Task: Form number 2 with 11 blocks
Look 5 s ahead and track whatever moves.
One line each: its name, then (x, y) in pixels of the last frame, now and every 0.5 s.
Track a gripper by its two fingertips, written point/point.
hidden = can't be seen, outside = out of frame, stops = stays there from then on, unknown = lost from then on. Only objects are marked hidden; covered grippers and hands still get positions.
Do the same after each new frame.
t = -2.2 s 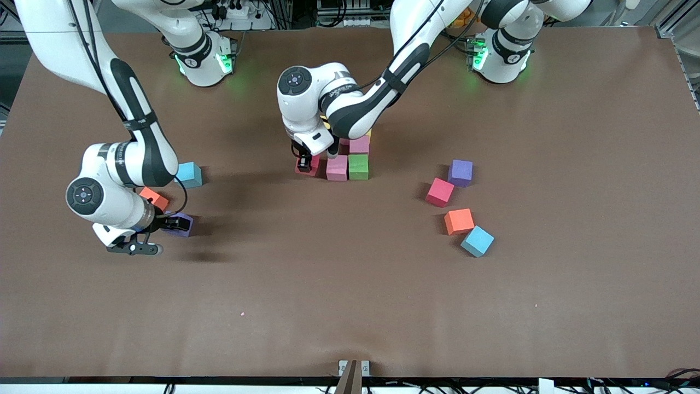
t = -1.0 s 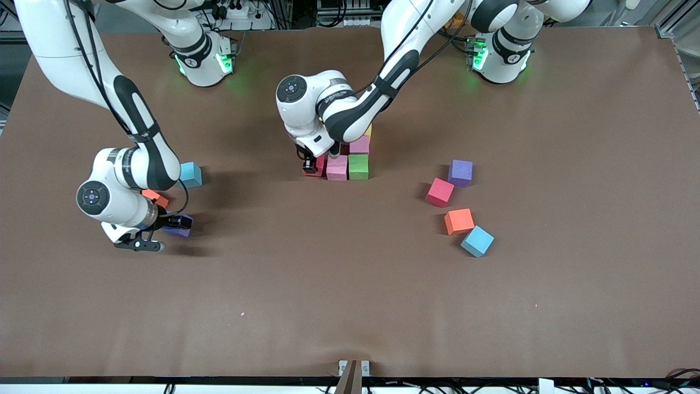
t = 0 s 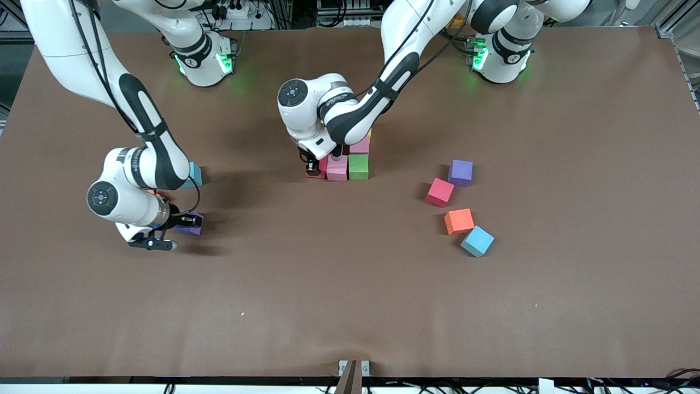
purple block: (190, 223) (202, 222) (217, 217) (248, 208) (283, 198) (298, 194) (306, 192) (313, 191) stops
robot's left gripper: (317, 172)/(318, 158) (320, 171)/(321, 157) (318, 175)/(319, 150) (319, 173)/(323, 146) (345, 180)/(360, 153) (402, 183)/(428, 162) (450, 175)/(483, 172) (448, 180)/(479, 186) (433, 184)/(461, 192) stops
robot's right gripper: (182, 222)/(198, 224) (197, 220)/(212, 221) (202, 217)/(218, 218) (239, 205)/(256, 207) (277, 193)/(293, 195) (290, 191)/(306, 192) (305, 190)/(321, 190) stops

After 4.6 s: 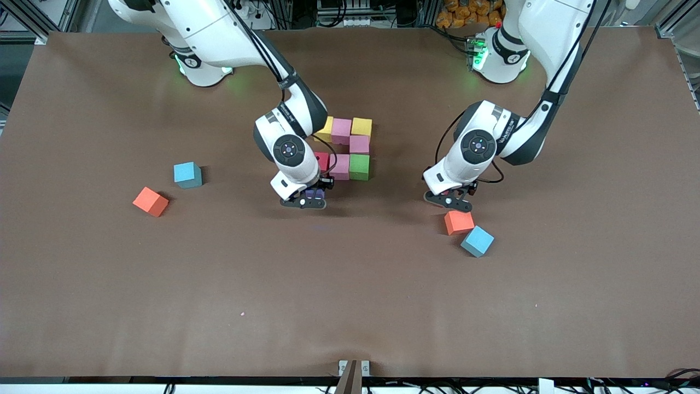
pinkish red block: (440, 193) (440, 193) (437, 193) (427, 198) (414, 206) (389, 215) (355, 220) (330, 219) (317, 216) stops
robot's left gripper: (431, 184)/(459, 192) (430, 184)/(457, 192) (429, 185)/(452, 192) (424, 187)/(441, 193) (408, 195)/(425, 200) (383, 206)/(401, 210) (345, 212)/(363, 214) (320, 211)/(337, 213) (307, 208)/(325, 210) stops
robot's right gripper: (307, 187)/(323, 188) (307, 187)/(323, 188) (304, 185)/(327, 186) (291, 192)/(320, 195) (223, 210)/(252, 213) (159, 213)/(186, 224) (128, 199)/(150, 215) (121, 191)/(140, 208) (125, 197)/(144, 214) (141, 195)/(162, 209) (140, 193)/(162, 206)

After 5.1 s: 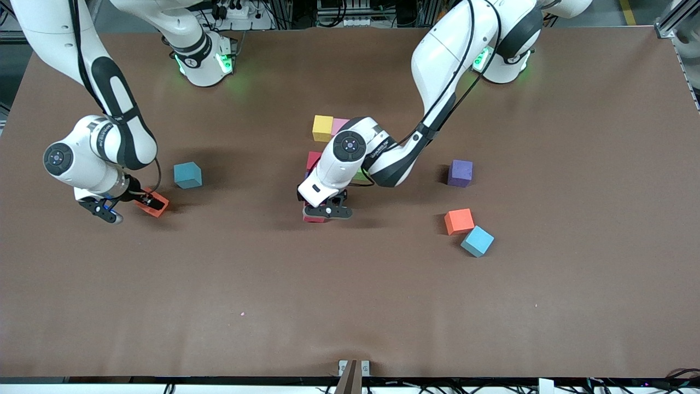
orange block: (153, 204) (152, 206) (162, 211) (185, 217) (220, 220) (284, 216) (316, 214) (327, 213) (335, 211) stops
robot's left gripper: (306, 204)/(323, 205) (306, 203)/(323, 204) (301, 202)/(328, 203) (298, 201)/(327, 203) (334, 204)/(365, 201) (393, 210)/(424, 204) (440, 215)/(471, 206) (449, 217)/(478, 207) (445, 218)/(472, 210) (444, 221)/(471, 212) (445, 223)/(468, 216)
robot's right gripper: (141, 194)/(161, 206) (145, 198)/(159, 205) (151, 205)/(165, 213) (171, 212)/(185, 221) (217, 212)/(230, 223) (280, 206)/(290, 220) (314, 205)/(321, 222) (328, 201)/(333, 218) (337, 202)/(339, 219) stops

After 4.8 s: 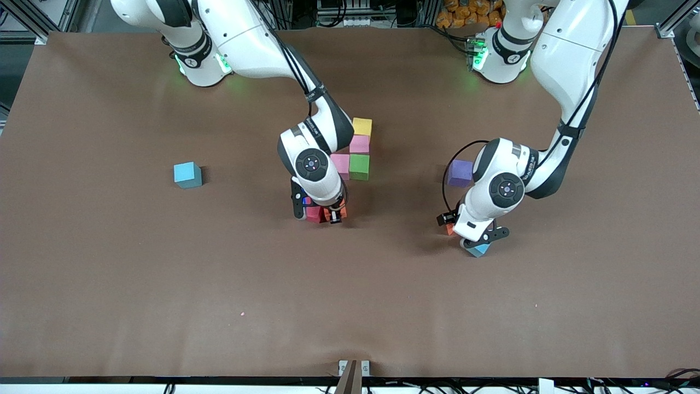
orange block: (459, 221) (456, 225) (453, 229) (440, 231) (433, 230) (426, 227) (407, 221) (381, 216) (361, 210) (354, 208) (354, 208)
robot's left gripper: (444, 222)/(469, 214) (447, 223)/(465, 218) (444, 228)/(462, 222) (433, 231)/(450, 223) (421, 228)/(438, 220) (419, 226)/(436, 218) (396, 216)/(413, 207) (374, 214)/(385, 199) (353, 217)/(356, 199) stops
robot's right gripper: (335, 200)/(338, 216) (334, 200)/(336, 216) (333, 200)/(335, 216) (332, 200)/(335, 216) (323, 195)/(327, 222) (325, 195)/(329, 223) (306, 201)/(314, 230) (235, 225)/(249, 254) (159, 239)/(181, 263) (97, 230)/(126, 243) (85, 211)/(117, 217)

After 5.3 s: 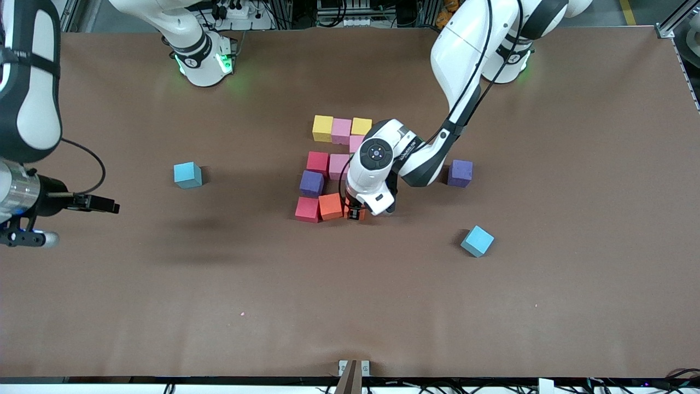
robot's left gripper: (350, 215)/(352, 198) (350, 215)/(352, 198) (350, 215)/(352, 198) (348, 217)/(350, 200) (347, 219)/(349, 202) (346, 220)/(348, 203) (346, 221)/(348, 204) (348, 225)/(350, 199) (347, 221)/(351, 192) (374, 221)/(383, 190) (428, 215)/(448, 185)
robot's right gripper: (82, 206)/(117, 209) (55, 175)/(97, 174) (31, 160)/(78, 159) (20, 154)/(69, 153) (29, 154)/(76, 152) (35, 156)/(83, 153) (46, 157)/(94, 152) (54, 158)/(100, 153) (64, 160)/(109, 154) stops

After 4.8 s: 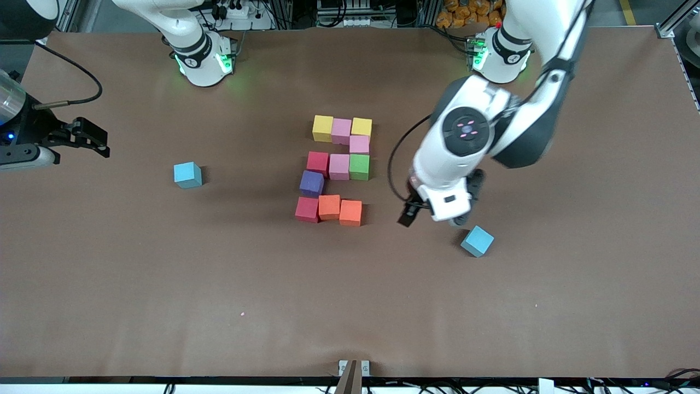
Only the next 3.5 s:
robot's left gripper: (405, 218)/(419, 186) (478, 204)/(508, 180) (503, 197)/(541, 179) (542, 191)/(586, 182) (561, 166)/(609, 165) (568, 154)/(615, 157) (563, 153)/(609, 154) (563, 153)/(608, 154)
robot's right gripper: (62, 160)/(108, 154) (61, 158)/(107, 152) (60, 156)/(106, 151) (60, 155)/(105, 150) (52, 155)/(98, 148) (33, 152)/(78, 145) stops

